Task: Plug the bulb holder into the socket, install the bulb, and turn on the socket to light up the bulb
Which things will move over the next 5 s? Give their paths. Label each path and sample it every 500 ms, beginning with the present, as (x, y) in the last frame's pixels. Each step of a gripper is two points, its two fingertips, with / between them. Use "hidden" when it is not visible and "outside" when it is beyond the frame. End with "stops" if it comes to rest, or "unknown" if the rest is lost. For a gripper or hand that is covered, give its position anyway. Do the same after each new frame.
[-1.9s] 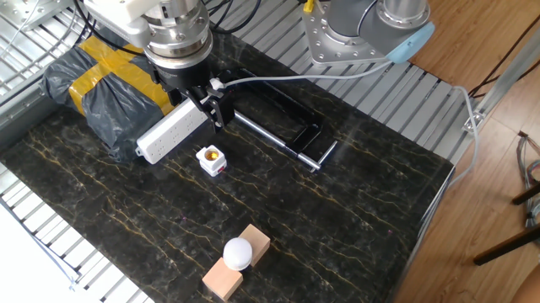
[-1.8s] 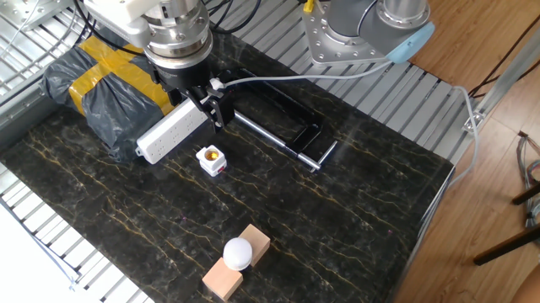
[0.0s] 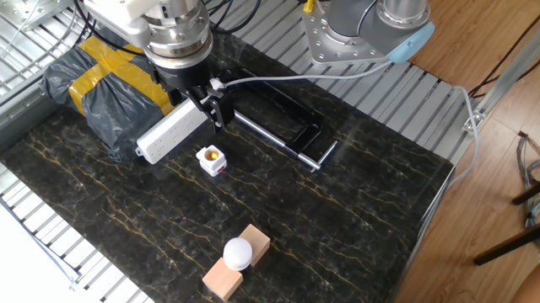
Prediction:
gripper: (217, 126)/(180, 102) (217, 126)/(180, 102) (217, 126)/(180, 102) (201, 123)/(200, 122) (209, 136)/(209, 135) (218, 152)/(217, 151) (214, 157)/(214, 157) (214, 159)/(213, 159) (219, 159)/(218, 159) (213, 155)/(213, 155) (217, 153)/(216, 153)

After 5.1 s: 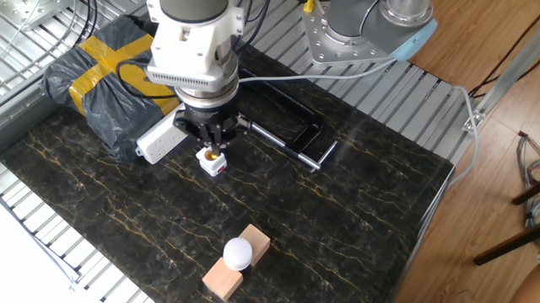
gripper: (219, 151)/(218, 151) (222, 140)/(213, 140) (222, 148)/(197, 157) (222, 155)/(195, 171) (230, 153)/(207, 171) (227, 151)/(206, 169) stops

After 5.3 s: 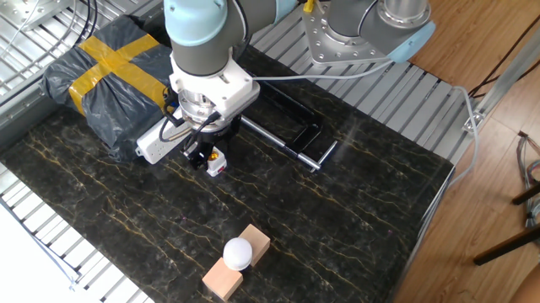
white bulb holder: (212, 160) (212, 160) (212, 160) (213, 160) (213, 161) (214, 157) (206, 157) (196, 160) (186, 165) (182, 167) (179, 168)
gripper: (225, 150)/(205, 167) (224, 153)/(204, 170) (224, 154)/(206, 170) (225, 155)/(207, 171) (222, 160)/(211, 169) (217, 160)/(217, 161) (213, 157)/(213, 158) (199, 163)/(199, 164) (189, 169)/(188, 169) (182, 172)/(182, 172) (182, 173)/(182, 173)

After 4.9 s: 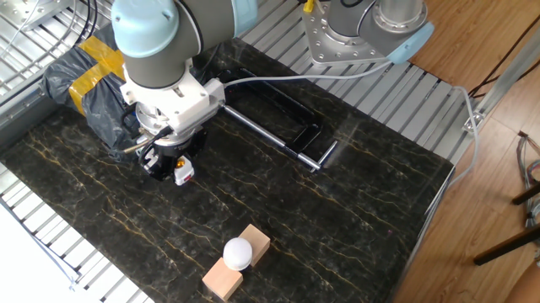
gripper: (182, 174)/(182, 174) (181, 169)/(181, 169) (183, 168)/(183, 168) (183, 167)/(183, 167) (183, 165)/(183, 165) (184, 168)/(183, 168) (184, 166)/(183, 166) (183, 166)/(183, 166) (183, 166)/(182, 166) (181, 164)/(181, 164) (178, 162)/(178, 162)

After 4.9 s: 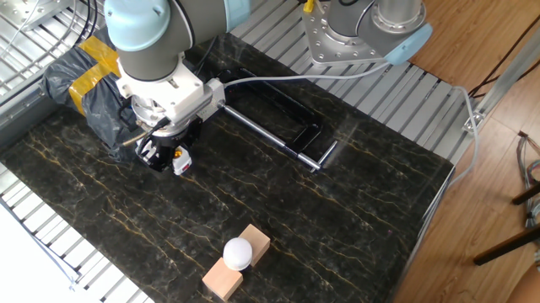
gripper: (179, 162)/(179, 163) (175, 158)/(174, 159) (171, 155)/(170, 155) (171, 154)/(170, 155) (169, 155)/(169, 155) (170, 154)/(169, 154) (175, 153)/(167, 159) (183, 141)/(156, 165) (184, 136)/(155, 165) (195, 137)/(170, 161) (190, 150)/(190, 150)

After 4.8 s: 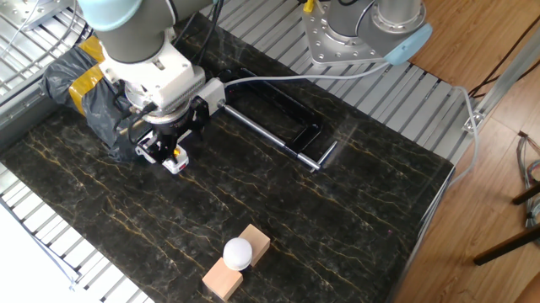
gripper: (193, 147)/(184, 155) (192, 151)/(192, 151) (193, 161)/(193, 161) (207, 178)/(207, 178) (209, 190)/(208, 190) (214, 208)/(213, 208) (208, 215)/(207, 215) (227, 217)/(206, 227) (241, 231)/(213, 247) (250, 241)/(222, 260) (248, 244)/(221, 267)

